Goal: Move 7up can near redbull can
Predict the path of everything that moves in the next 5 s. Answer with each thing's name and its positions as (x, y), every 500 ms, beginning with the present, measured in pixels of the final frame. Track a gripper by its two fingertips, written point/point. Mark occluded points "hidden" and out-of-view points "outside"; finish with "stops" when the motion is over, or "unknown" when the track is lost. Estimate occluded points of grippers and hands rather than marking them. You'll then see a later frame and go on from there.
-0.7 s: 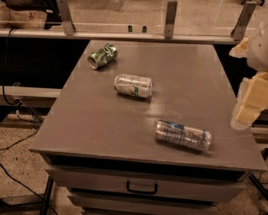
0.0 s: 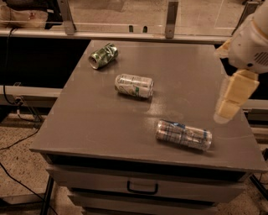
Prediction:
white and green 7up can: (134, 86) (134, 86) (134, 86) (134, 86) (134, 86) (134, 86) (138, 85) (143, 84) (149, 86) (149, 93) (148, 97)
robot gripper: (220, 121)/(216, 54) (187, 107)/(186, 51) (153, 94)/(155, 49) (129, 87)/(133, 50) (124, 91)/(128, 59) (119, 95)/(123, 68) (121, 94)/(124, 74) (126, 93)/(128, 78) (130, 94)/(133, 80) (130, 100)/(132, 85) (129, 105)/(131, 90)

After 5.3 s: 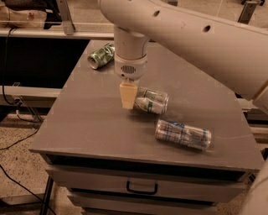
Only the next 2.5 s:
white and green 7up can: (147, 100) (147, 105) (145, 106) stops
robot gripper: (128, 109)/(131, 92) (127, 115)/(131, 88) (125, 121)/(131, 76) (137, 114)/(142, 67) (155, 103)/(160, 57) (164, 85)/(172, 43)

